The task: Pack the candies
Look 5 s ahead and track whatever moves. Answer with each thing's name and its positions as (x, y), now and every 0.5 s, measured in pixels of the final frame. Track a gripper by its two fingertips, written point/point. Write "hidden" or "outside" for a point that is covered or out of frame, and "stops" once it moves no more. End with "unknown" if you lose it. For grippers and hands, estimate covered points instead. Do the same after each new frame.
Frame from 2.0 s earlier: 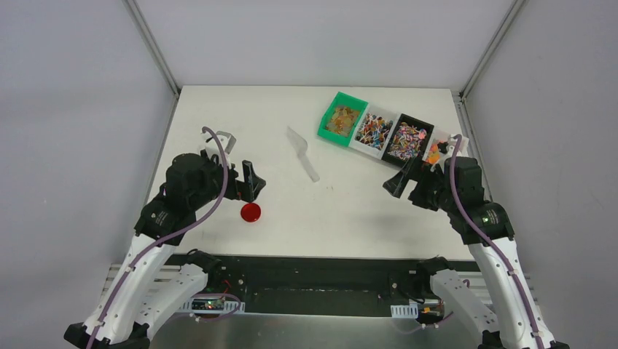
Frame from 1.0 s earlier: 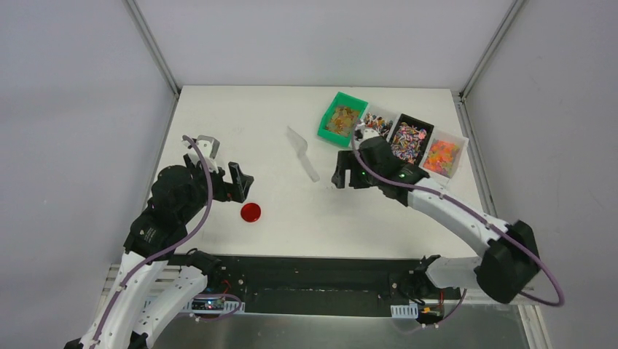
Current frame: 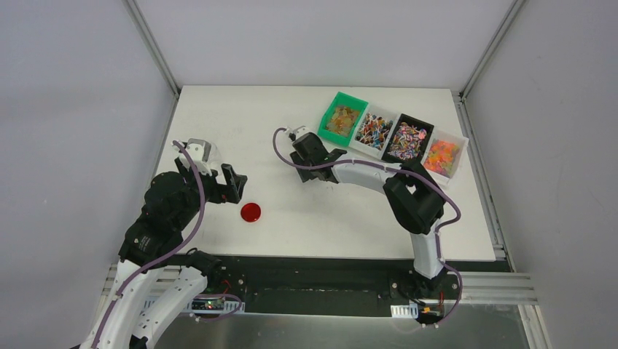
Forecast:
clear plastic scoop: (301, 151) (301, 151) hidden (308, 188) (309, 210) (310, 217) (310, 217) (310, 216) (316, 211) (315, 186) (314, 175)
robot's left gripper: (218, 171)/(245, 176) (216, 172)/(243, 176) (217, 172)/(245, 176) (250, 176)/(270, 173) (264, 192)/(279, 184) (258, 186)/(276, 180) (254, 189)/(272, 184) (252, 193)/(271, 188) (253, 194)/(270, 190) (260, 191)/(277, 187) (281, 177)/(291, 173)
robot's right gripper: (303, 173)/(314, 167) (307, 173)/(312, 171) (313, 179)/(318, 177) (316, 193)/(320, 191) (323, 202)/(328, 200) (321, 207)/(335, 206) (321, 216)/(335, 210) (323, 225)/(336, 213) (326, 222)/(329, 218) (318, 205)/(322, 204) (313, 198)/(314, 198)

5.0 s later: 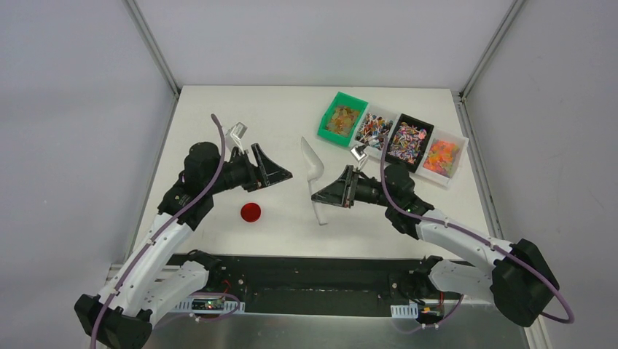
clear plastic scoop: (314, 174) (313, 175) (304, 183) (298, 179) (286, 174) (279, 183) (279, 186) (286, 179) (307, 178) (341, 177) (353, 178)
robot's left gripper: (280, 177)/(291, 173) (294, 165)/(299, 159) (299, 166)/(300, 162) (285, 165)/(285, 165) (270, 164)/(270, 164) (261, 180)/(261, 180) (263, 186)/(263, 186) (259, 190)/(271, 179) (240, 174)/(265, 161) (193, 159)/(220, 145) (200, 156)/(227, 149)
robot's right gripper: (313, 198)/(313, 198) (313, 201)/(313, 201) (305, 208)/(305, 208) (307, 203)/(311, 202) (304, 202)/(323, 191) (291, 222)/(306, 200) (292, 209)/(297, 202) (301, 204)/(306, 199) (324, 200)/(330, 196) (353, 200)/(360, 197) (361, 203)/(368, 200)

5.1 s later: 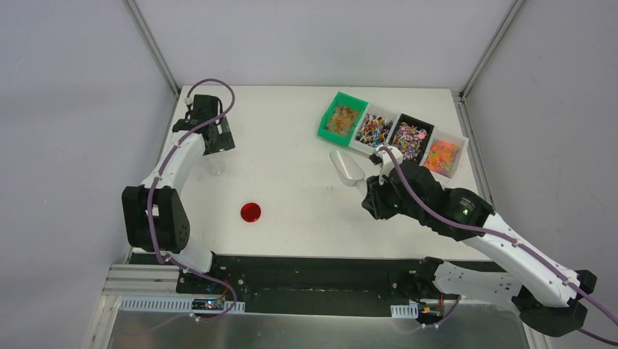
clear plastic scoop: (354, 178) (355, 179) (360, 180) (367, 180) (374, 179) (372, 179) (358, 178) (359, 174) (360, 174) (359, 170) (387, 160)
clear plastic jar: (215, 162) (215, 162) (228, 160) (255, 167) (288, 179) (302, 184) stops
robot's left gripper: (198, 155)/(225, 148) (195, 156)/(219, 150) (209, 151)/(225, 148) (255, 153)/(271, 154) (286, 171)/(302, 176) (293, 172)/(318, 177) (316, 149)/(336, 153) (331, 157)/(342, 159) (330, 160)/(342, 162) (311, 158)/(335, 162) (263, 150)/(292, 161)
robot's right gripper: (363, 203)/(369, 200) (364, 205)/(370, 201) (366, 205)/(373, 202) (379, 200)/(386, 198) (381, 199)/(388, 197) (379, 200)/(386, 198) (364, 200)/(370, 197) (366, 195)/(371, 192) (366, 197)/(371, 194) (364, 195)/(370, 192) (393, 170)/(400, 169)

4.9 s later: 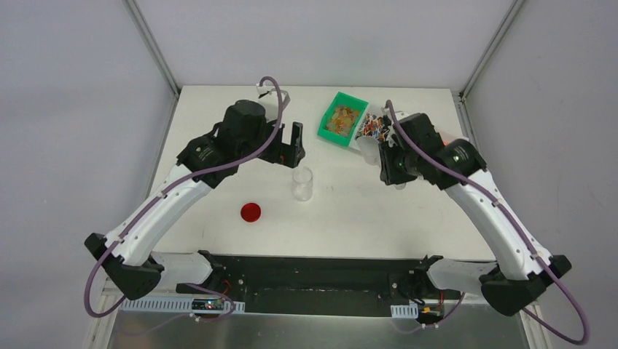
clear plastic scoop: (377, 159) (415, 164) (452, 168) (448, 169) (446, 168) (445, 168) (445, 169) (445, 168) (445, 165) (445, 161) (446, 156)
robot's left gripper: (276, 143)/(304, 153) (253, 175)/(279, 188) (250, 174)/(276, 188) (248, 174)/(274, 188) (245, 173)/(272, 187) stops
robot's right gripper: (383, 177)/(390, 175) (418, 167)/(425, 168) (445, 172)/(453, 173) (444, 173)/(451, 174) (441, 171)/(448, 172) (440, 176)/(447, 177) stops

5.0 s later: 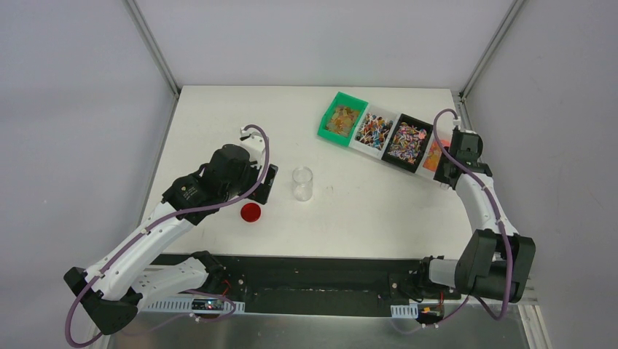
clear plastic scoop: (446, 155) (445, 148) (437, 132) (381, 150) (345, 167) (335, 169) (328, 172) (322, 173) (319, 173) stops
portion of pink and orange candies: (445, 147) (446, 138) (436, 129) (378, 147) (341, 164) (334, 168) hidden hidden (309, 179) (304, 187) (302, 191)
robot's left gripper: (242, 173)/(270, 187) (239, 172)/(267, 184) (230, 169)/(259, 180) (213, 167)/(245, 175) (206, 165)/(240, 171) stops
robot's right gripper: (440, 175)/(447, 177) (440, 168)/(447, 170) (430, 156)/(438, 157) (381, 169)/(387, 165) (368, 182)/(371, 175) (361, 183)/(363, 176) (359, 180)/(360, 173) (357, 179)/(357, 172) (355, 178)/(355, 171) (355, 176)/(355, 168) (354, 174)/(354, 166)

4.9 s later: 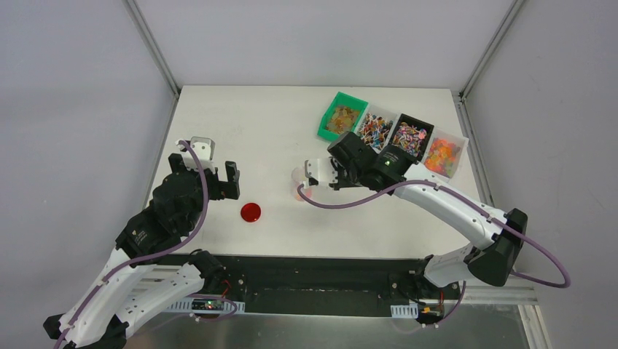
clear plastic scoop: (315, 174) (315, 174) (361, 171) (407, 168) (453, 166) (451, 166) (449, 167) (447, 167) (445, 169) (443, 171) (441, 173)
robot's right gripper: (354, 174)/(354, 167) (355, 173)/(355, 166) (369, 162)/(373, 156) (430, 152)/(438, 152) (447, 168)/(454, 170) (445, 172)/(453, 174) (443, 172)/(450, 174) (440, 172)/(447, 174) (437, 174)/(444, 176) (436, 177)/(442, 179) (433, 182)/(440, 183)

